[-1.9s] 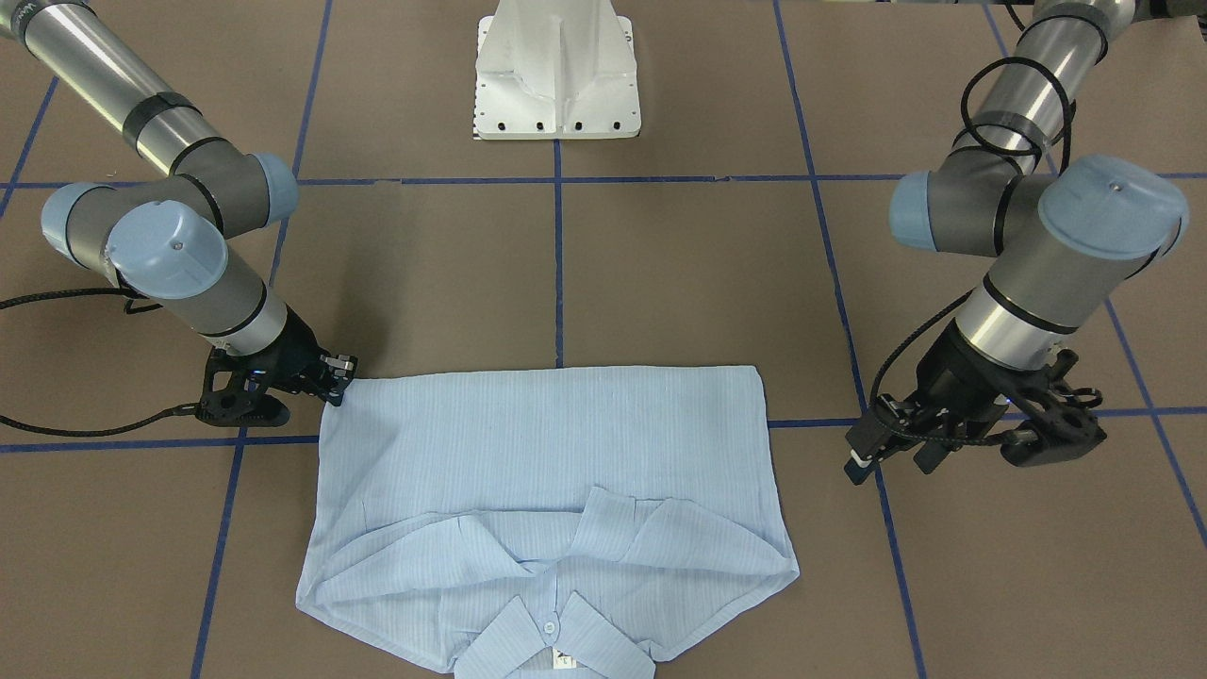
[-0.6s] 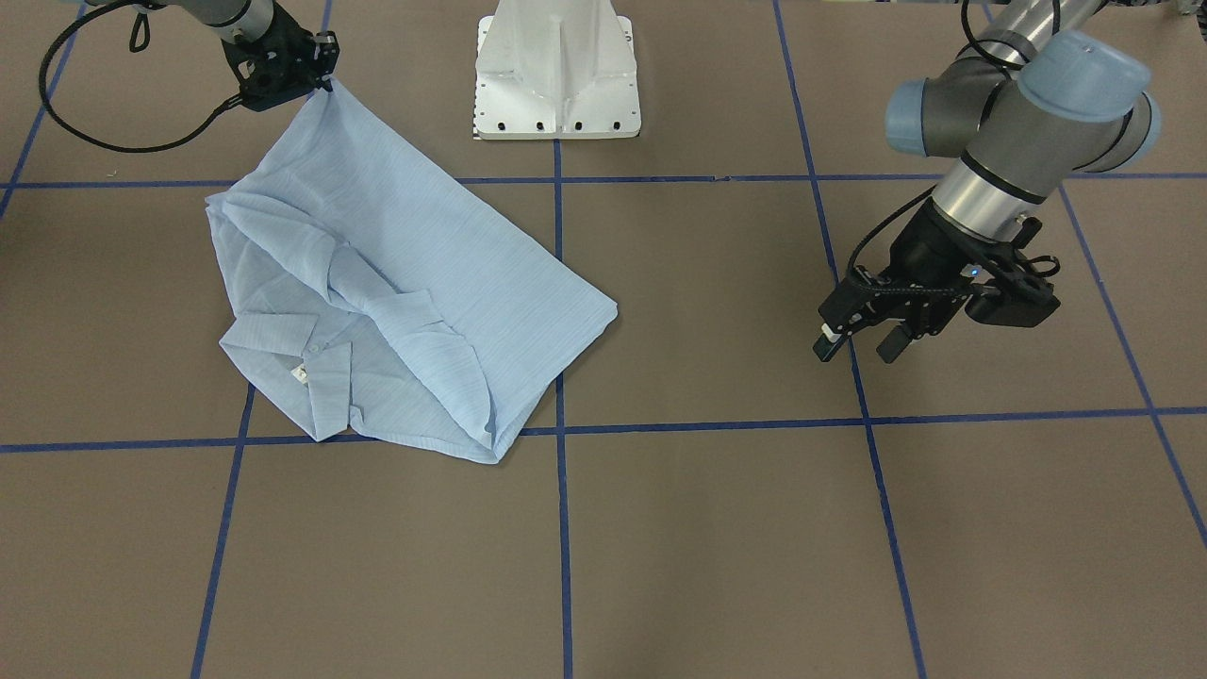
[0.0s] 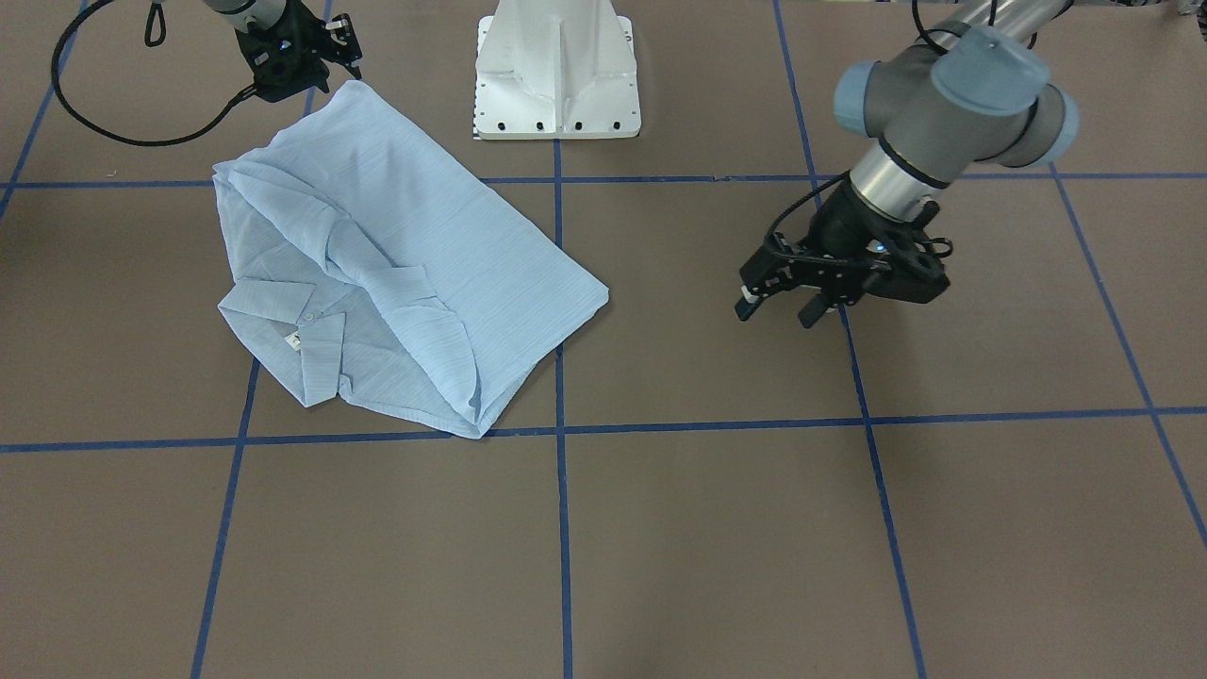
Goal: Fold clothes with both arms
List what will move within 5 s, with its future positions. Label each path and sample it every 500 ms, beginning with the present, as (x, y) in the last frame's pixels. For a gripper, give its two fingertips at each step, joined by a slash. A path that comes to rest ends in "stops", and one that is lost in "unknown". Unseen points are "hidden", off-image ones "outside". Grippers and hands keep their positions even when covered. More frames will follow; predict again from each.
light blue shirt: (387, 270) (387, 270) (387, 270) (387, 270) (387, 270) (387, 270) (437, 308) (473, 343) (496, 372) (518, 401) (526, 411)
robot's left gripper: (785, 320)/(726, 312) (631, 258)/(576, 258) (599, 278)/(549, 286) (605, 285)/(559, 293) (596, 287)/(567, 293) (583, 291)/(583, 291) (630, 351)/(630, 351) (663, 477)/(662, 477) (661, 559)/(661, 560) (665, 571)/(654, 573) (749, 536)/(689, 540)
robot's right gripper: (359, 83)/(328, 96) (326, 132)/(265, 152) (307, 144)/(244, 164) (303, 146)/(240, 165) (302, 146)/(239, 165) (298, 146)/(235, 165) (288, 154)/(224, 172) (280, 162)/(215, 179) (285, 174)/(220, 190) (302, 194)/(237, 211) (346, 225)/(279, 241)

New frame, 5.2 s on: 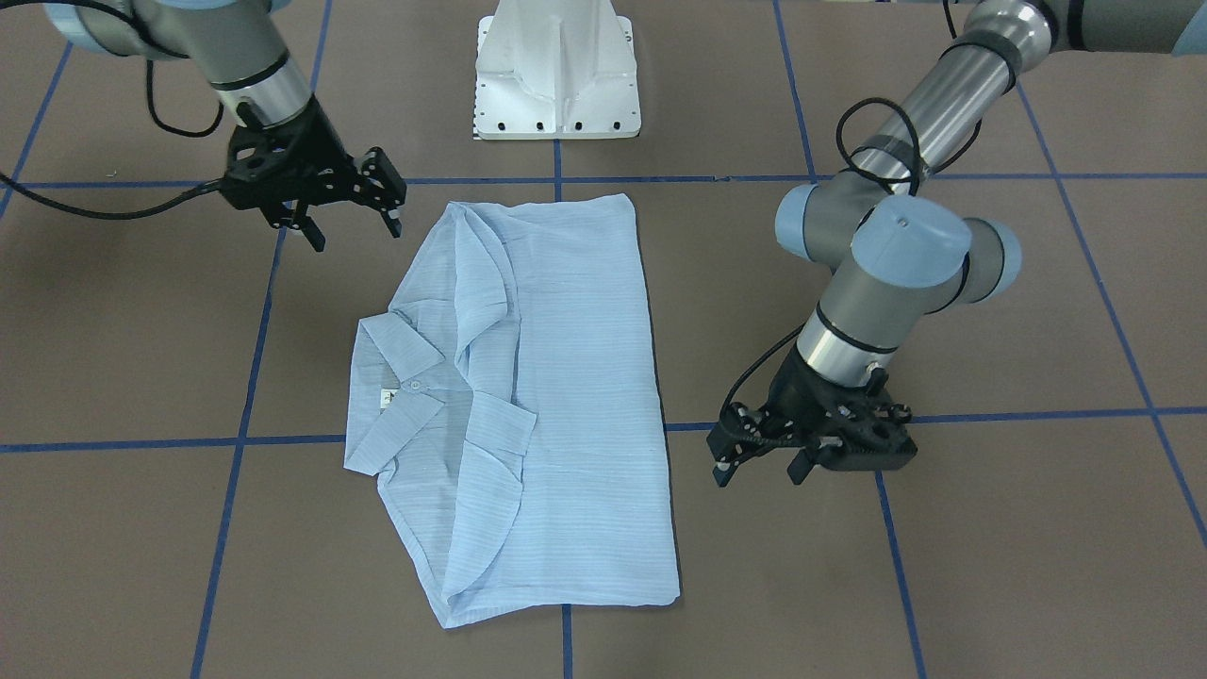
robot's left gripper: (787, 484)/(718, 486) (830, 370)/(761, 365) (833, 356)/(766, 352) (829, 355)/(763, 350) (824, 352)/(758, 347) (821, 348)/(755, 342) (801, 337)/(735, 331) (784, 334)/(719, 327) stops
robot's right gripper: (396, 235)/(326, 249) (482, 239)/(415, 251) (516, 235)/(456, 250) (511, 241)/(453, 255) (500, 249)/(442, 263) (448, 281)/(385, 293) (321, 265)/(250, 275) (383, 294)/(310, 310) (484, 350)/(416, 369) (500, 371)/(435, 391) (471, 373)/(408, 394)

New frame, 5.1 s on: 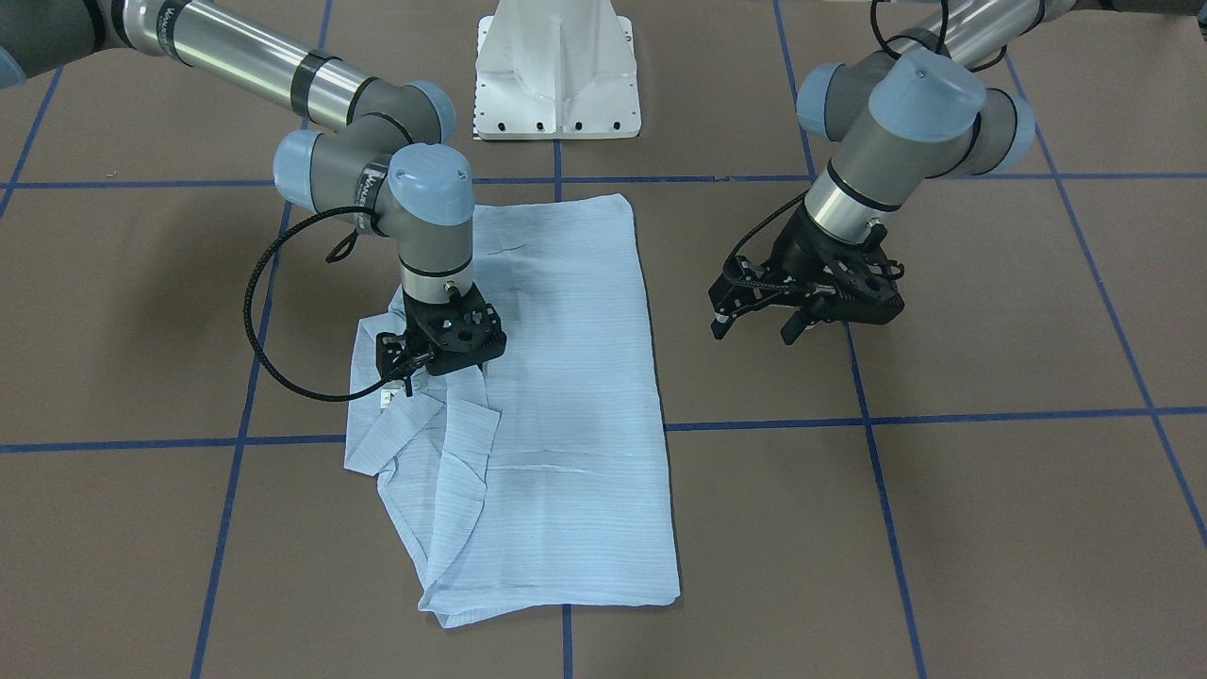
robot's left gripper: (779, 341)/(715, 335) (764, 336)/(700, 329) (738, 318)/(675, 312) (661, 239)/(605, 242) (634, 204)/(586, 209) (634, 205)/(596, 211) (629, 210)/(601, 214) (617, 215)/(612, 216) stops
robot's right gripper: (460, 376)/(396, 398) (371, 388)/(301, 413) (349, 363)/(275, 389) (347, 280)/(275, 303) (365, 243)/(295, 261) (379, 233)/(310, 251) (382, 232)/(313, 250) (381, 231)/(313, 249) (400, 227)/(333, 238) (455, 206)/(396, 200) (473, 206)/(420, 187)

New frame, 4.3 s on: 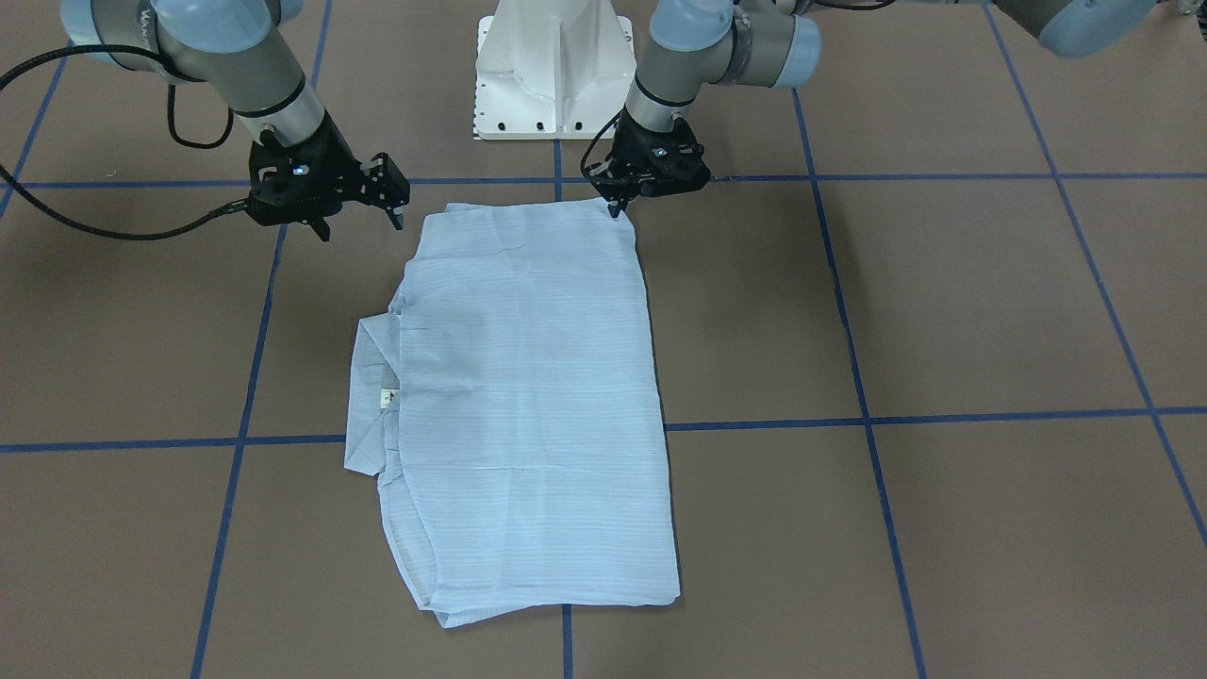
light blue shirt: (522, 409) (522, 409) (522, 409) (522, 409) (522, 409) (522, 409) (522, 409) (522, 409) (522, 409) (522, 393) (523, 375)
robot's left gripper: (612, 214)/(611, 214) (614, 216)/(613, 216) (613, 217)/(613, 217) (612, 217)/(611, 217) (609, 216)/(609, 216) (609, 217)/(609, 217) (609, 217)/(609, 217) (609, 217)/(608, 217) (610, 218)/(609, 218) (605, 207)/(604, 208) (605, 146)/(605, 146)
robot's right gripper: (433, 218)/(369, 219) (467, 203)/(412, 189) (483, 213)/(431, 191) (480, 228)/(430, 203) (474, 239)/(425, 213) (477, 236)/(428, 210) (475, 234)/(429, 211) (470, 233)/(437, 216) (457, 223)/(457, 223) (464, 206)/(464, 206) (464, 160)/(464, 160)

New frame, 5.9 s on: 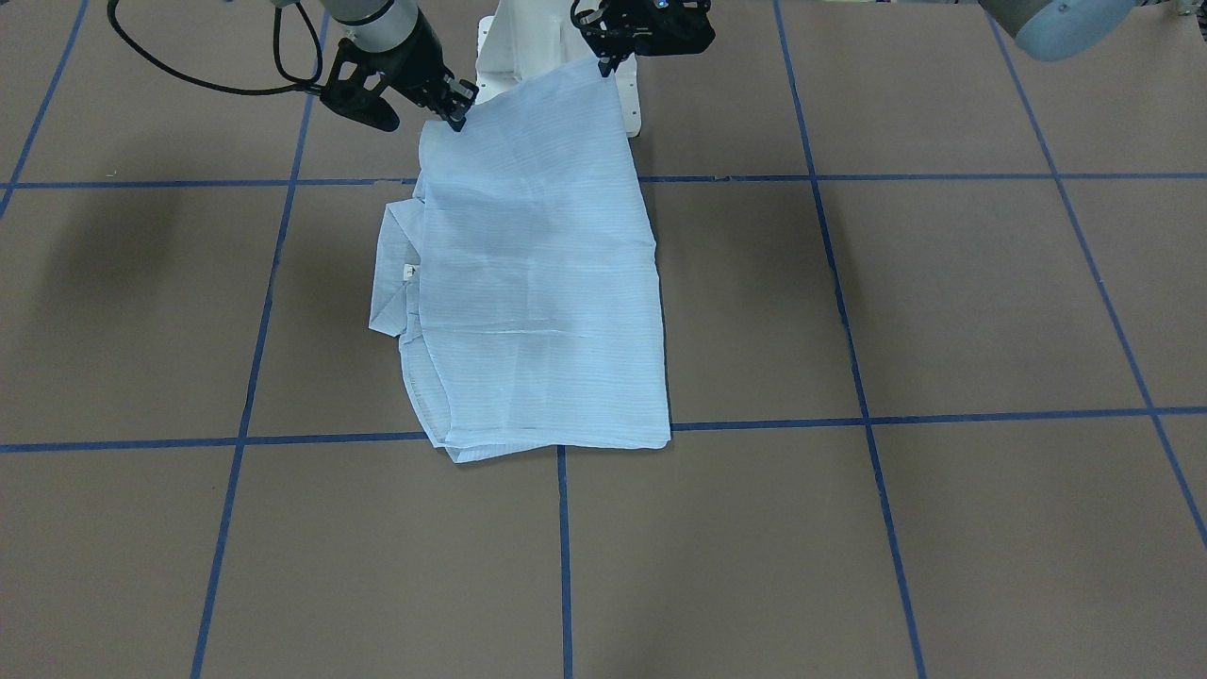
light blue shirt: (530, 281) (531, 307) (532, 332) (532, 341) stops
robot's left gripper: (604, 76)/(603, 76) (618, 157)/(617, 157) (633, 246)/(632, 246) (639, 298)/(638, 298) (653, 337)/(653, 337) (660, 379)/(659, 379) (662, 390)/(661, 390) (681, 396)/(655, 401) (769, 420)/(710, 436) (946, 422)/(879, 424) (1184, 367)/(1104, 355)
robot's right gripper: (460, 127)/(459, 127) (444, 208)/(443, 208) (447, 284)/(447, 283) (447, 348)/(447, 348) (464, 379)/(463, 379) (468, 408)/(468, 408) (468, 423)/(468, 423) (490, 426)/(445, 414) (473, 428)/(405, 413) (262, 473)/(180, 473) (20, 446)/outside

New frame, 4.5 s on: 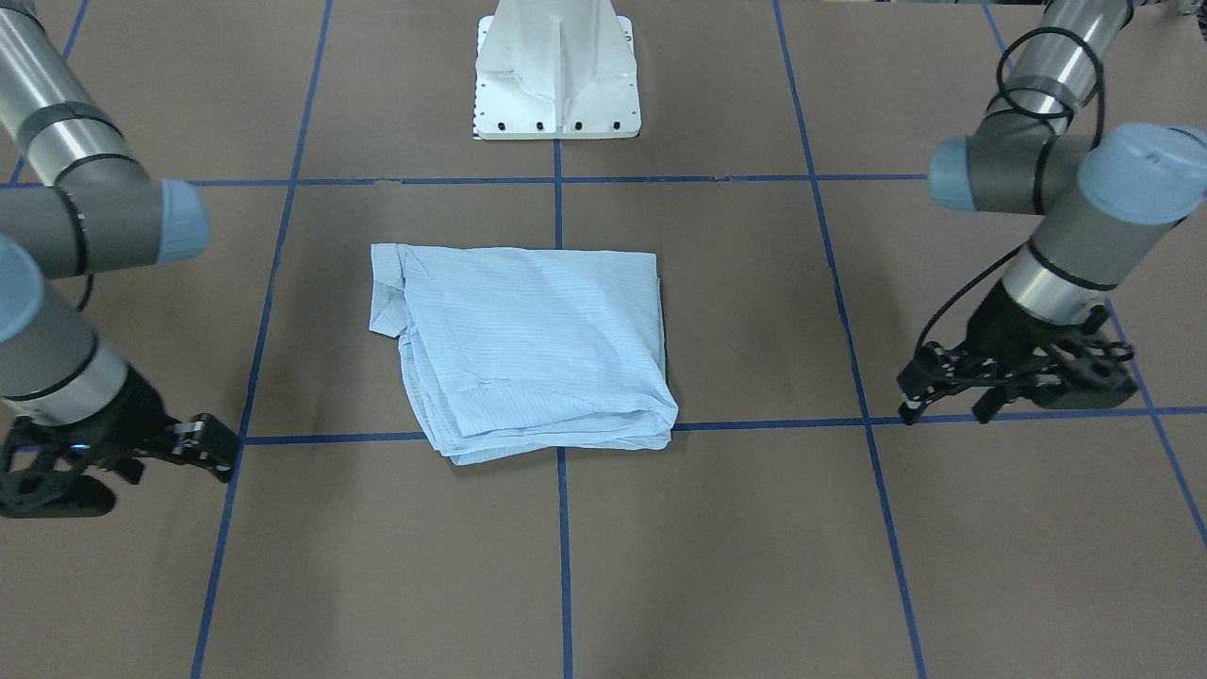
robot's left gripper: (967, 420)/(899, 421) (1203, 360)/(1121, 347) outside/(1196, 299) outside/(1203, 291) outside outside outside outside outside stops
robot's right gripper: (239, 474)/(155, 475) (1, 439)/outside outside outside outside outside outside stops

